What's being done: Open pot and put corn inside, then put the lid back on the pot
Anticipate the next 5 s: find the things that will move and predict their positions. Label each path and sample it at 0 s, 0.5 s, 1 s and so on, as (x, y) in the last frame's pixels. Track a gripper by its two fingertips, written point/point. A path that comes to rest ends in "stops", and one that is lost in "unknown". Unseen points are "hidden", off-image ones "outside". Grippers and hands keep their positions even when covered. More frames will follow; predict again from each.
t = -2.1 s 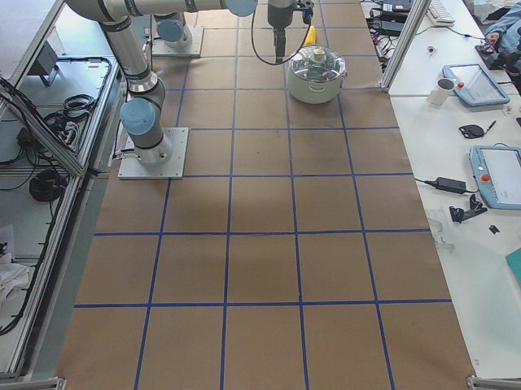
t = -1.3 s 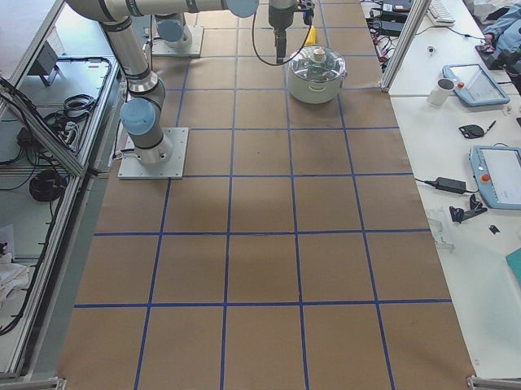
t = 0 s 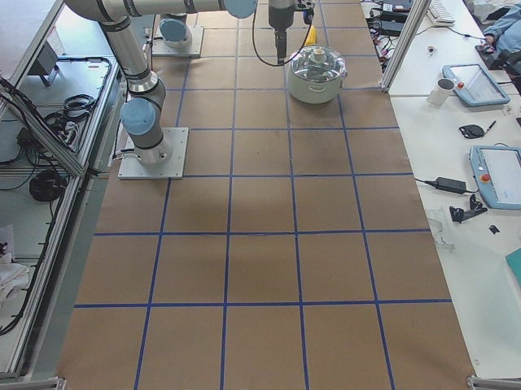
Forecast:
yellow corn cob: (311, 37) (311, 37) (311, 37) (311, 37) (311, 37) (311, 36) (312, 35) (313, 31) (316, 14) (318, 8) (318, 10)
robot's left gripper: (312, 5)/(298, 12) (315, 14)/(300, 20) (317, 23)/(301, 27) (317, 31)/(302, 34) (317, 34)/(301, 36) (317, 36)/(301, 38) (315, 40)/(302, 41) (314, 36)/(307, 37) (319, 16)/(312, 18) (321, 7)/(314, 10) (321, 9)/(314, 11)
robot's right gripper: (280, 51)/(281, 66) (279, 49)/(280, 65) (278, 46)/(279, 62) (276, 46)/(277, 61) (275, 47)/(276, 62) (278, 46)/(279, 61) (279, 47)/(279, 62) (278, 47)/(279, 62) (278, 47)/(279, 62) (285, 45)/(286, 61) (311, 38)/(310, 53)

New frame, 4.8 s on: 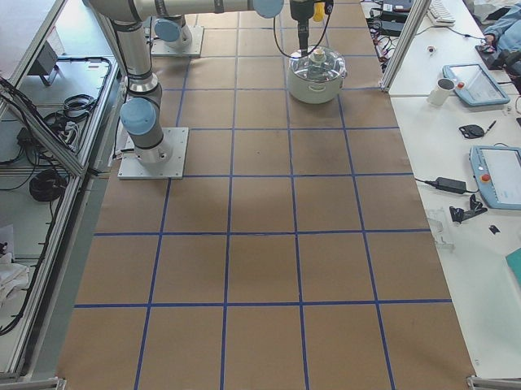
yellow corn cob: (318, 10) hidden hidden hidden hidden hidden hidden hidden (318, 20) (321, 38) (320, 53)
glass pot lid: (317, 63) (317, 63) (317, 63) (317, 63) (317, 63) (317, 63) (308, 58) (299, 52) (290, 48) (282, 50) (280, 51)
robot's left gripper: (321, 9)/(314, 11) (321, 11)/(315, 13) (321, 14)/(315, 16) (320, 10)/(314, 12) (319, 10)/(313, 12) (319, 11)/(312, 13) (319, 11)/(312, 12) (319, 9)/(313, 11) (319, 20)/(312, 23) (324, 39)/(317, 43) (322, 59)/(316, 63)
robot's right gripper: (305, 41)/(305, 57) (317, 37)/(315, 51) (320, 51)/(319, 64) (321, 52)/(320, 64) (321, 53)/(321, 63) (321, 55)/(321, 62) (323, 48)/(322, 56) (313, 36)/(312, 44) (294, 35)/(294, 43) (285, 38)/(285, 46) (285, 38)/(286, 46)

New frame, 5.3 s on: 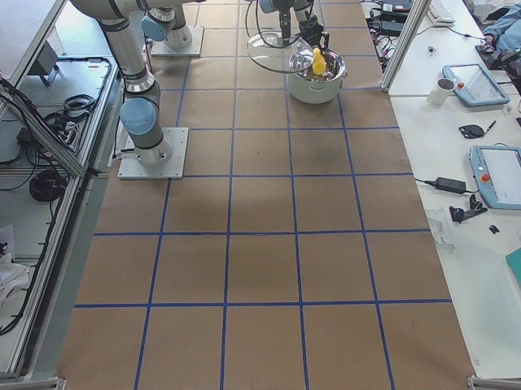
yellow corn cob: (318, 62) (315, 73) stops
glass pot lid: (281, 52) (282, 52) (285, 51) (297, 47) (308, 44) (313, 51) (315, 56) (316, 59) (316, 62) stops
robot's left gripper: (322, 62)/(315, 66) (326, 58)/(311, 65) (326, 46)/(308, 56) (319, 17)/(304, 27) outside/(298, 0) outside outside outside stops
robot's right gripper: (286, 39)/(286, 47) (286, 40)/(287, 47) (288, 39)/(290, 47) (302, 36)/(304, 44) (312, 33)/(313, 40) (317, 43)/(317, 50) (320, 47)/(320, 54) (320, 50)/(319, 58) (320, 52)/(319, 59) (321, 54)/(321, 61) (324, 54)/(323, 62)

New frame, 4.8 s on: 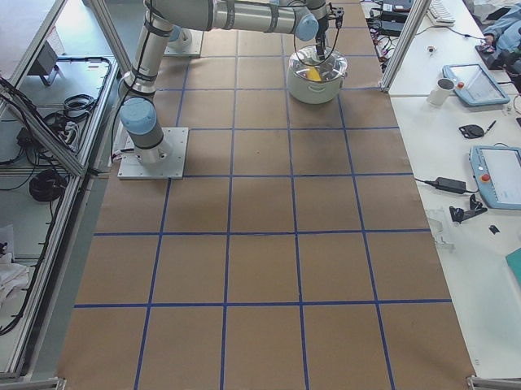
robot's right gripper: (323, 54)/(323, 62) (324, 55)/(323, 62) (324, 54)/(323, 61) (323, 52)/(322, 60) (320, 54)/(319, 61) (320, 55)/(319, 63) (320, 54)/(319, 63) (318, 45)/(317, 58) (290, 44)/(288, 57) (275, 39)/(273, 52) (272, 38)/(271, 52)

